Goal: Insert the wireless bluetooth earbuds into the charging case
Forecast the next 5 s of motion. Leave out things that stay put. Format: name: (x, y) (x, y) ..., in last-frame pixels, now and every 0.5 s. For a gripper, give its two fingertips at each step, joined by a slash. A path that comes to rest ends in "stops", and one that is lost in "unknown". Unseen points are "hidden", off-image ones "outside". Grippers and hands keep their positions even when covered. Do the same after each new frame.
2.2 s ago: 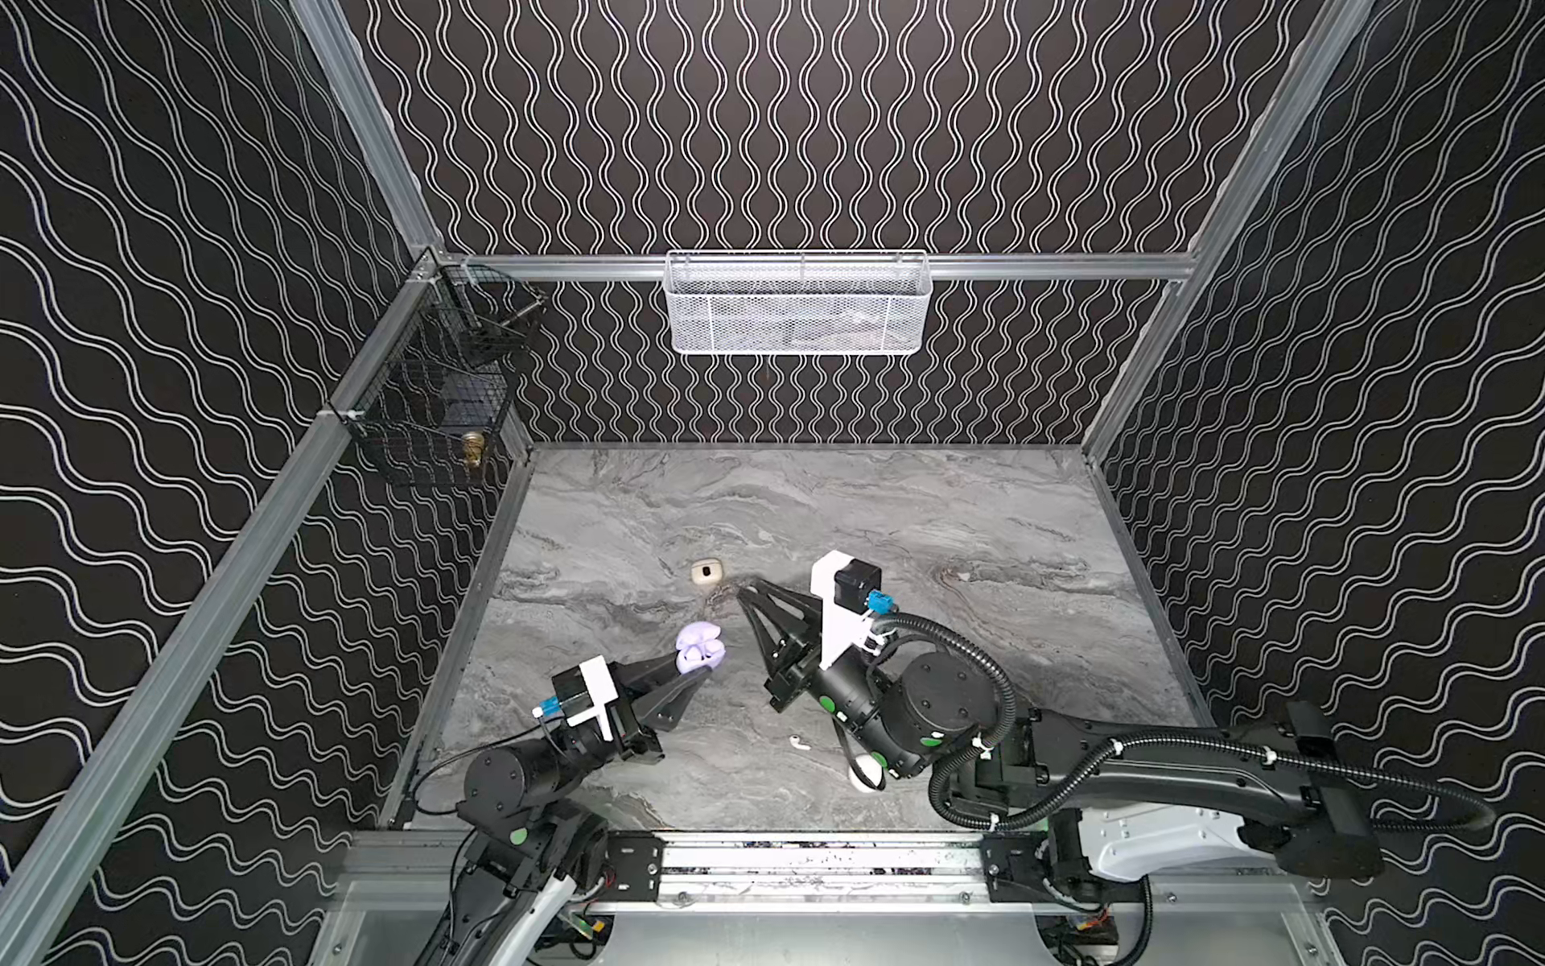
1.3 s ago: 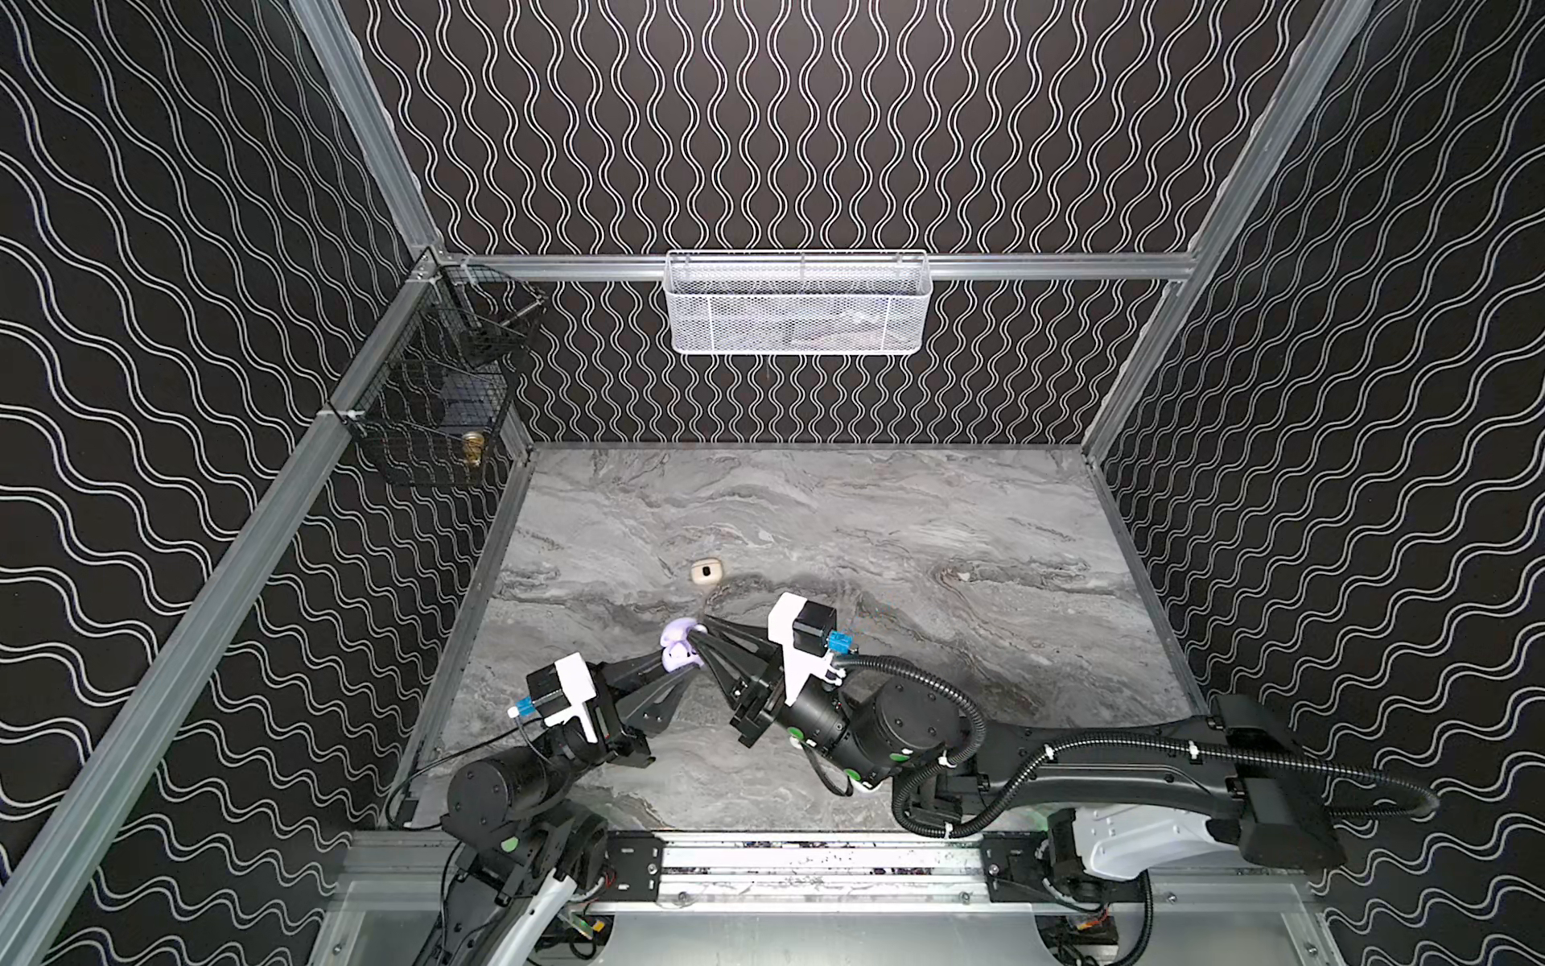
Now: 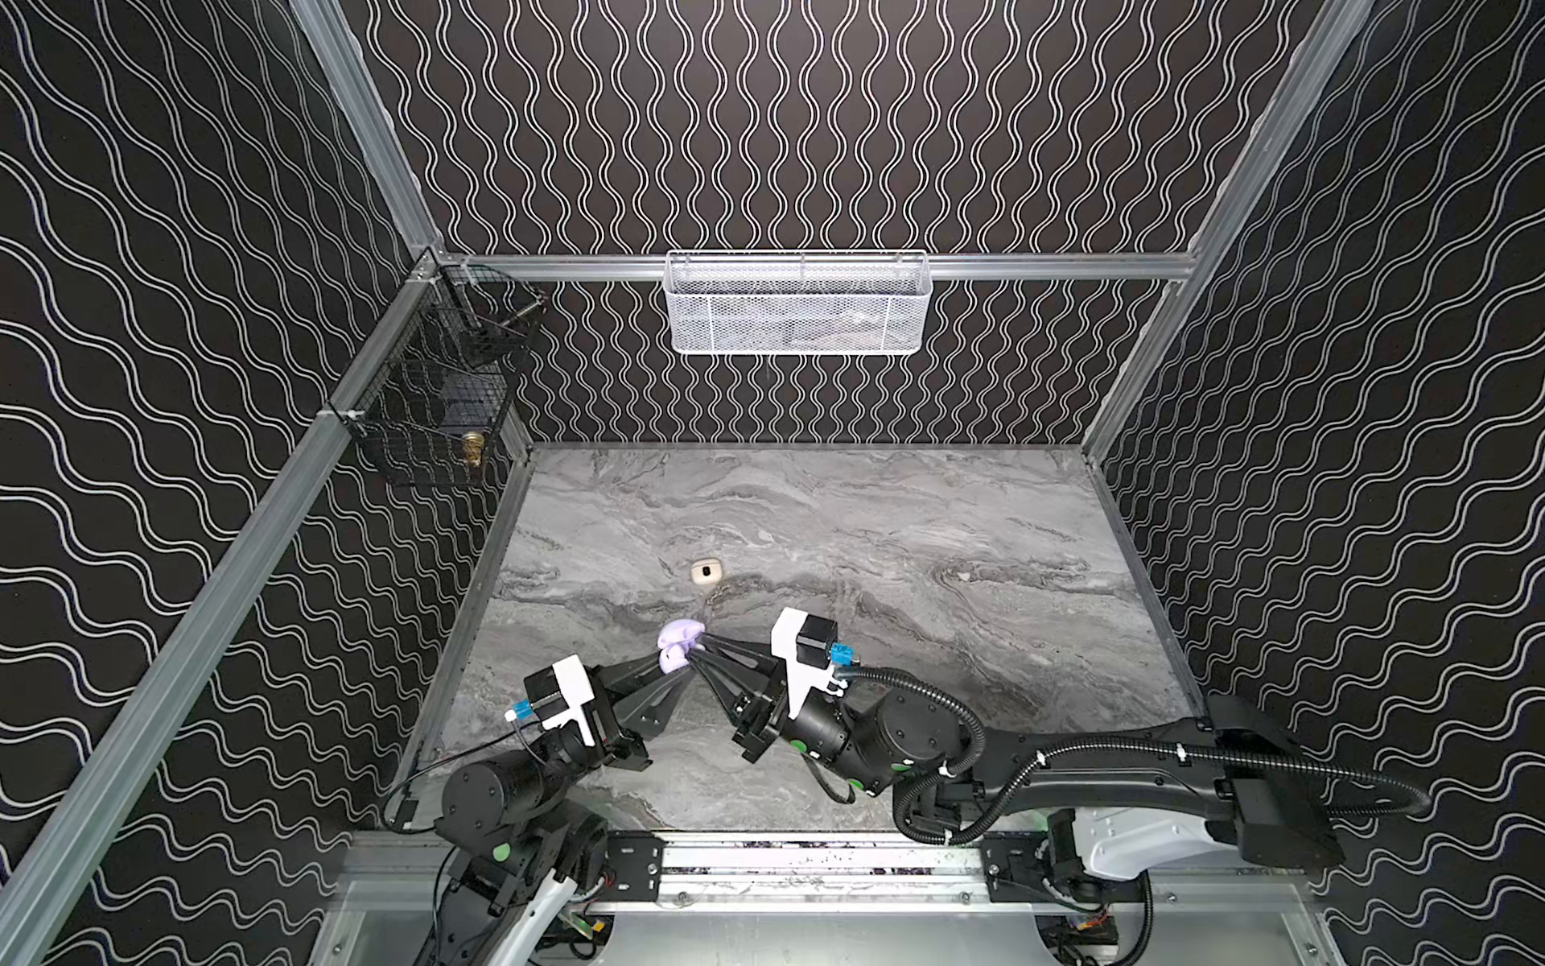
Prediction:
purple charging case: (681, 645) (681, 650) (681, 652) (683, 652) (683, 652) (690, 657) (708, 671) (712, 676) (696, 613) (692, 589) (729, 581)
purple earbud: (688, 645) (690, 652) (693, 659) (695, 657) (695, 657) (700, 664) (718, 678) hidden hidden hidden hidden
robot's left gripper: (684, 653)/(690, 665) (683, 659)/(689, 671) (682, 659)/(687, 671) (683, 660)/(689, 672) (684, 660)/(690, 672) (689, 665)/(695, 677) (710, 679)/(714, 693) (710, 672)/(714, 685) (699, 623)/(705, 631) (697, 602)/(705, 602) (747, 582)/(754, 581)
robot's right gripper: (695, 648)/(701, 638) (687, 659)/(706, 632) (706, 688)/(740, 633) (701, 665)/(721, 639) (707, 659)/(725, 639) (746, 649)/(767, 628) (750, 596)/(770, 578) (706, 629)/(718, 603) (765, 639)/(781, 610) (851, 641)/(890, 632) (858, 698)/(913, 688)

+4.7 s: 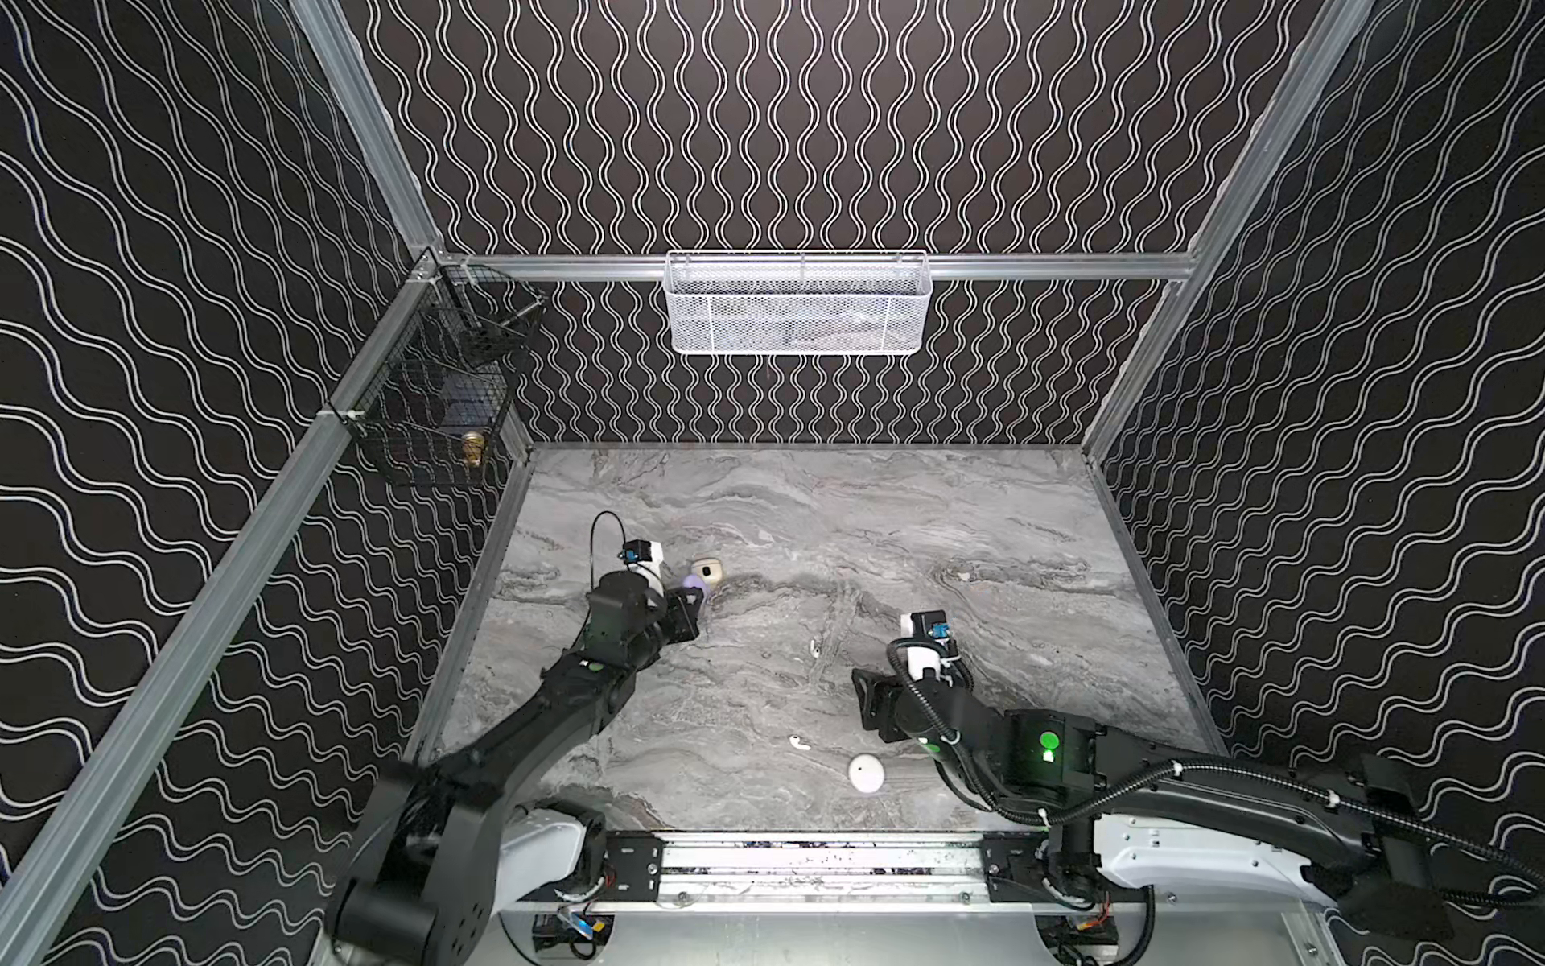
purple charging case: (693, 587) (754, 578) stops
robot's left gripper: (694, 594)/(701, 592) (756, 579)/(763, 578) (762, 587)/(769, 586) (746, 584)/(776, 577) (714, 571)/(762, 564) (636, 593)/(693, 586) (633, 608)/(685, 604) (646, 609)/(693, 606) (646, 608)/(691, 605) (653, 606)/(698, 606) (682, 597)/(718, 602)
robot's right gripper: (855, 671)/(902, 662) (851, 713)/(910, 700) (839, 760)/(891, 738) (838, 783)/(889, 758) (843, 792)/(889, 767) (846, 790)/(887, 768) (843, 789)/(878, 770) (843, 786)/(878, 769) (851, 781)/(887, 766) (850, 778)/(879, 766) (836, 745)/(866, 732)

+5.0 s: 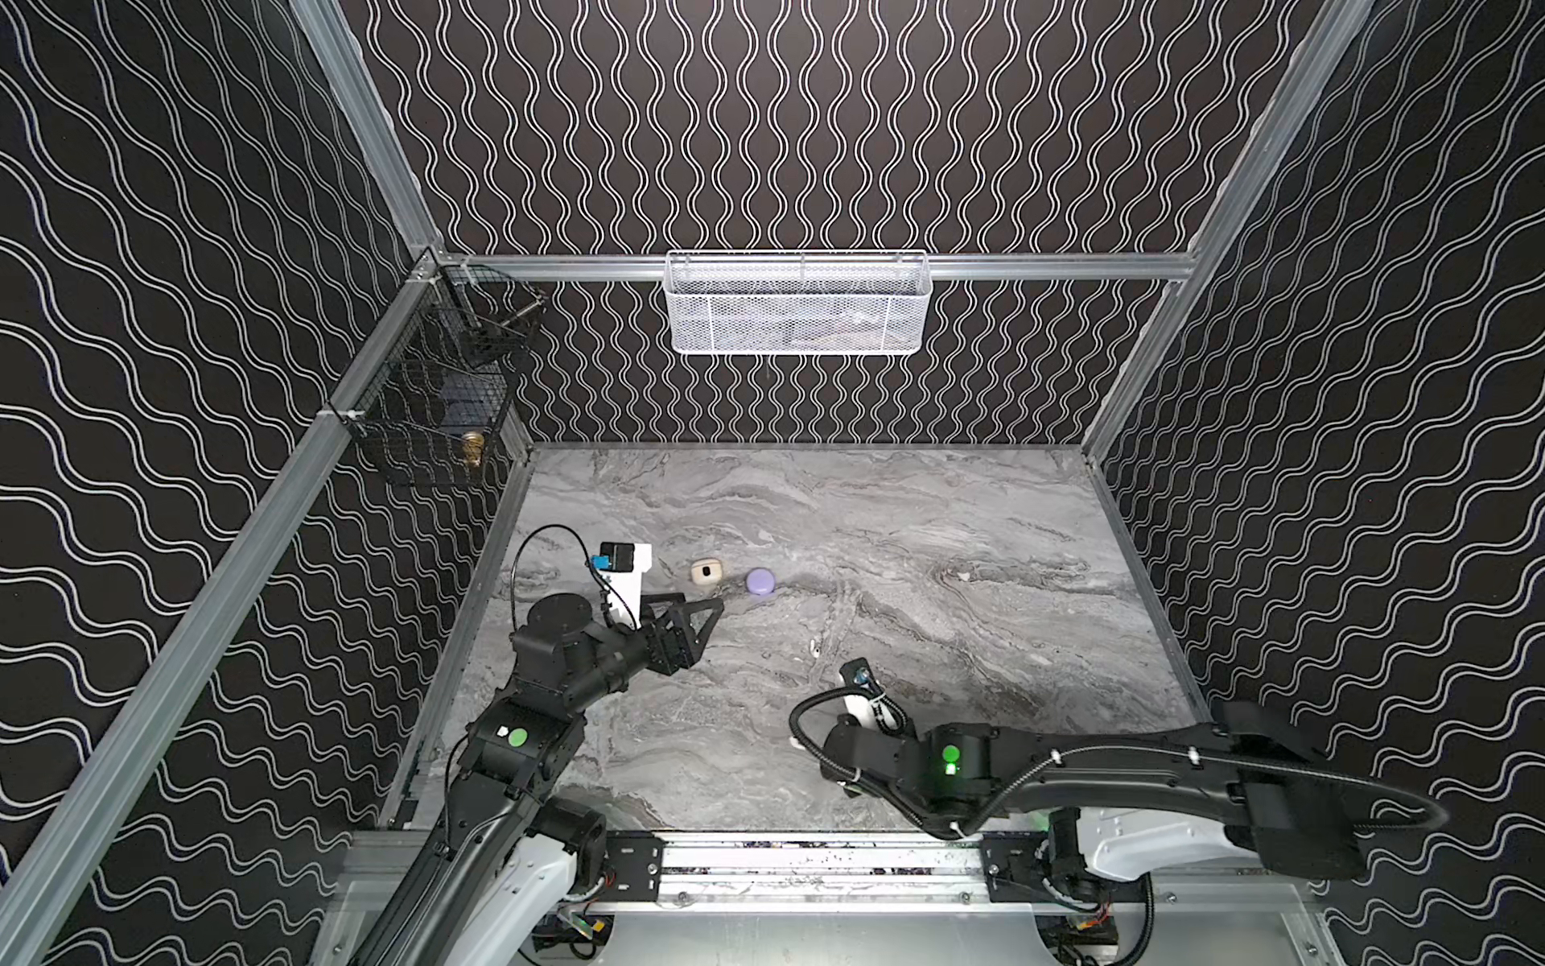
white charging case: hidden hidden (796, 630) (790, 618) (776, 613) (766, 610) (765, 611) (765, 630) stops
robot's left gripper: (684, 597)/(720, 602) (701, 599)/(728, 605) (725, 596)/(742, 604) (745, 612)/(758, 625) (753, 616)/(766, 629) (757, 613)/(767, 623) (762, 614)/(765, 616) (756, 631)/(761, 638) (759, 638)/(763, 647) stops
robot's right gripper: (833, 739)/(862, 726) (776, 667)/(799, 637) (780, 640)/(802, 608) (777, 631)/(799, 598) (758, 626)/(779, 592) (752, 624)/(772, 590) (756, 632)/(781, 589) (786, 648)/(809, 611) (777, 634)/(795, 606) (785, 609)/(805, 586) (783, 588)/(810, 567)

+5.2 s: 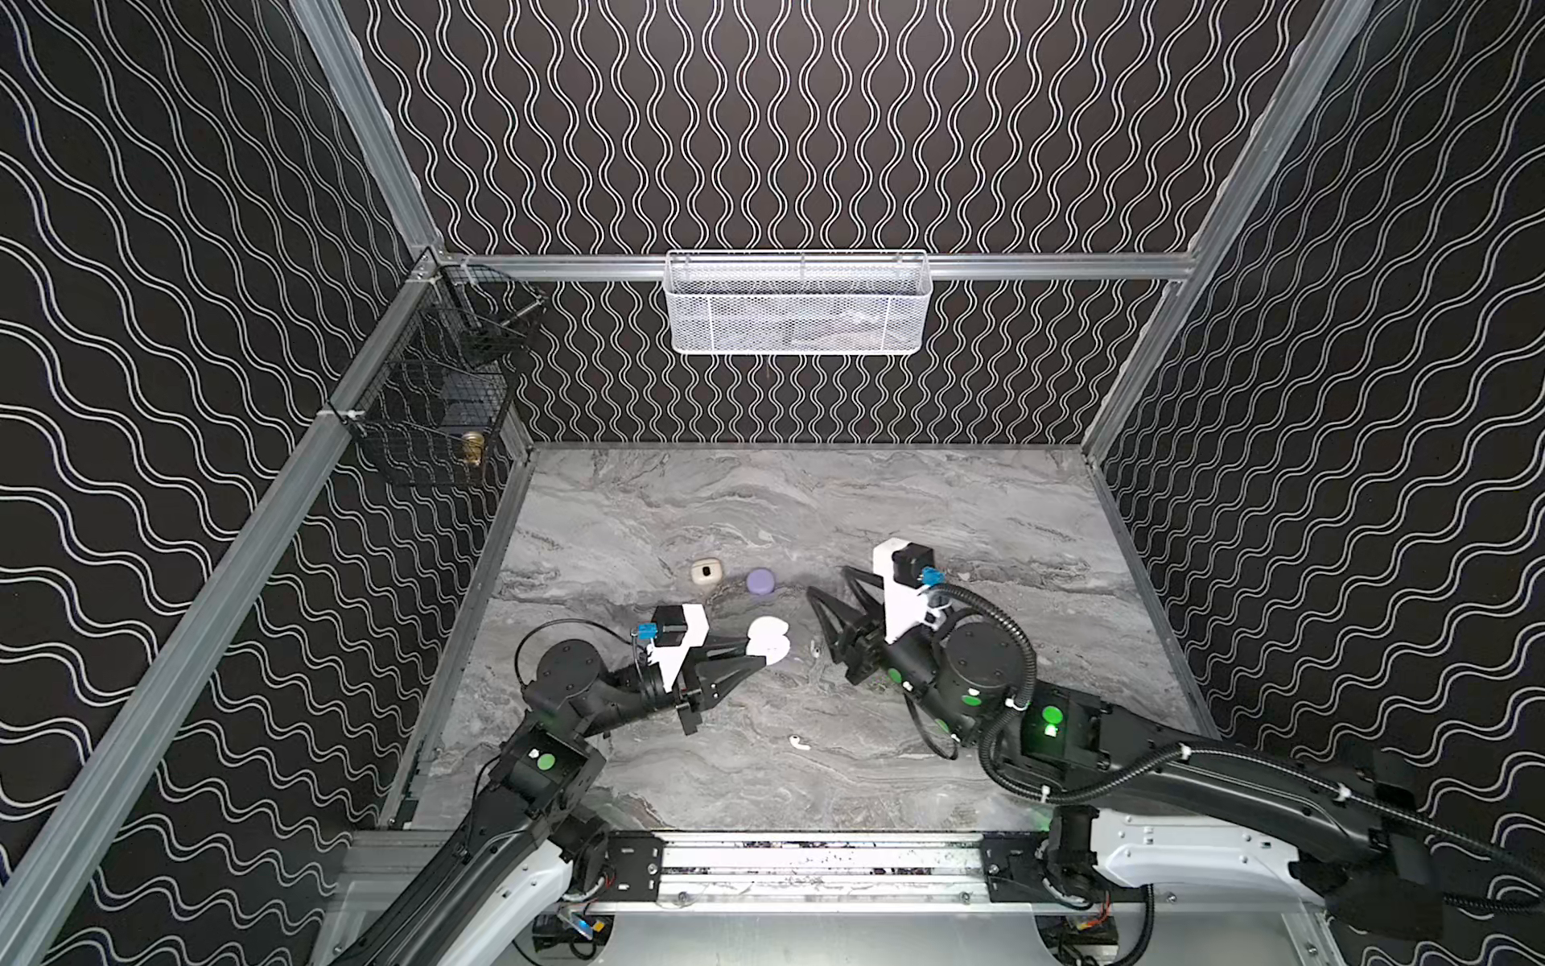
robot's right gripper: (811, 587)/(843, 568) (844, 633)/(875, 629) (807, 648)/(837, 643) (813, 652)/(839, 647) (862, 655)/(886, 652) (848, 637)/(875, 636) (831, 630)/(855, 629) (840, 643)/(864, 642) (845, 648)/(867, 647) (834, 645)/(853, 644) (831, 645)/(848, 644)

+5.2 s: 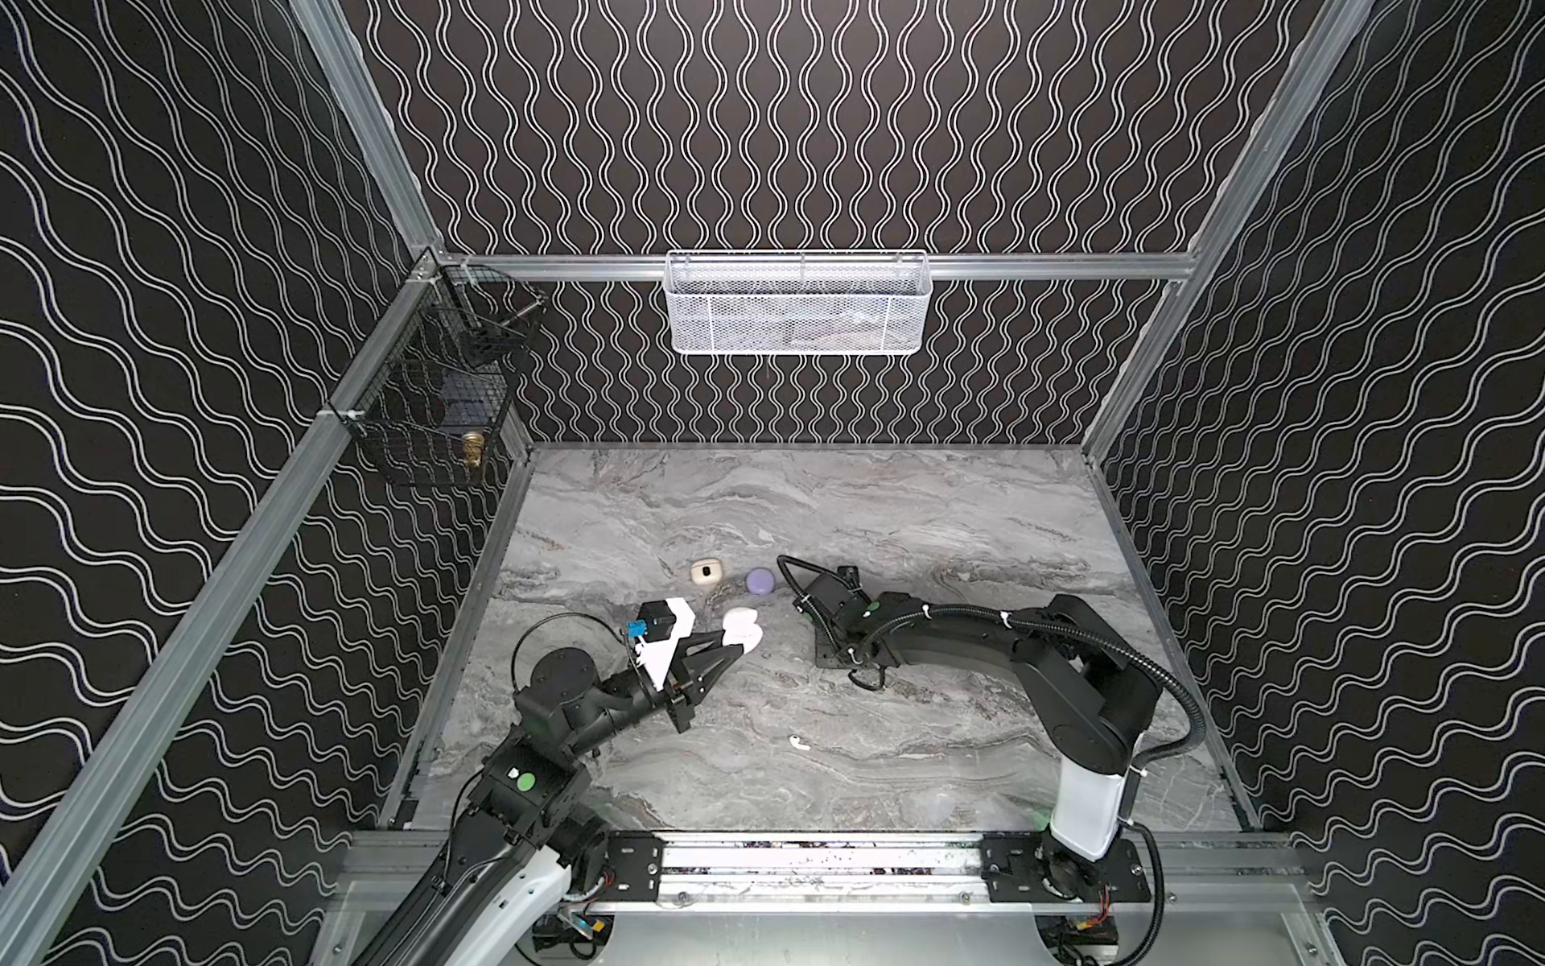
white charging case: (741, 630) (741, 630) (741, 630) (738, 634) (733, 641) (731, 647) (729, 652) (726, 657) (725, 658) (722, 656) (708, 640)
robot's left gripper: (734, 638)/(740, 646) (734, 639)/(739, 646) (734, 639)/(739, 646) (731, 642)/(736, 650) (725, 653)/(730, 662) (724, 666)/(728, 676) (724, 668)/(728, 678) (722, 670)/(727, 680) (722, 672)/(726, 682) (714, 662)/(719, 672) (701, 644)/(708, 652)
robot's right gripper: (833, 645)/(850, 644) (837, 646)/(848, 645) (840, 642)/(847, 642) (811, 596)/(820, 595) (757, 619)/(767, 614) (718, 645)/(727, 639) (722, 643)/(731, 637) (718, 656)/(727, 649) (722, 670)/(754, 644) (798, 694)/(831, 676) (805, 746)/(826, 735)

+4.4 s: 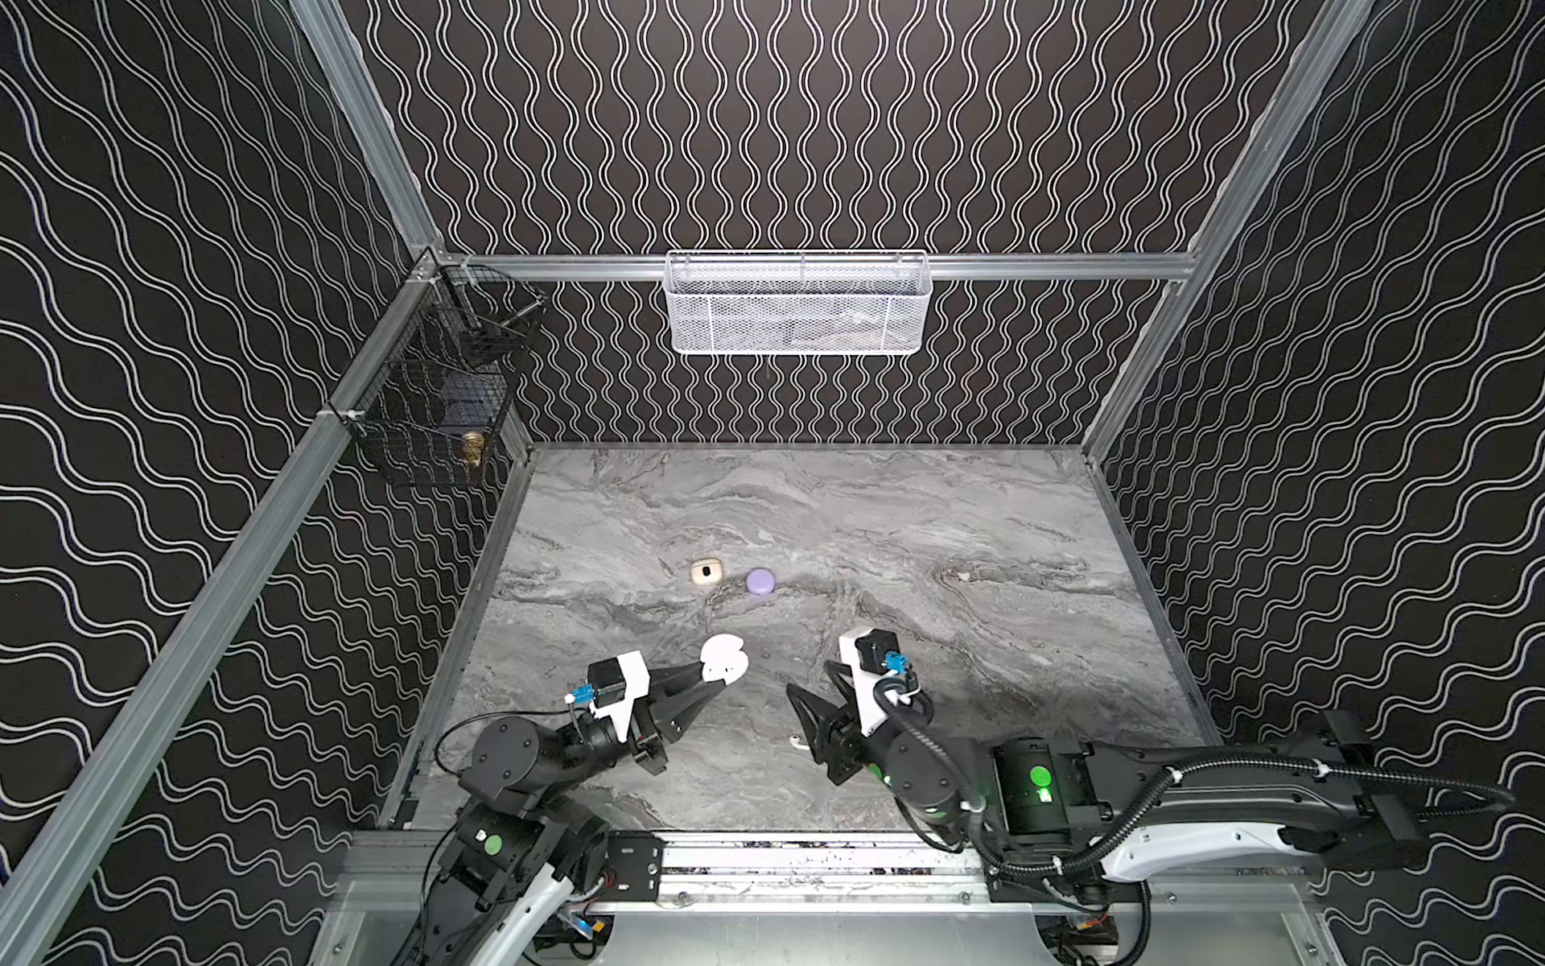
white charging case: (724, 659) (711, 643) (700, 630) stops
white earbud: (731, 667) (719, 649) (709, 635) stops
robot's left gripper: (716, 669)/(720, 679) (705, 646)/(711, 654) (694, 642)/(701, 649) stops
robot's right gripper: (791, 684)/(825, 663) (812, 741)/(835, 729) (794, 738)/(809, 730) (810, 723)/(824, 718) (803, 728)/(830, 716) (788, 734)/(809, 723) (801, 734)/(809, 731) (796, 733)/(820, 725) (798, 730)/(817, 724) (804, 723)/(815, 720) (808, 722)/(816, 720)

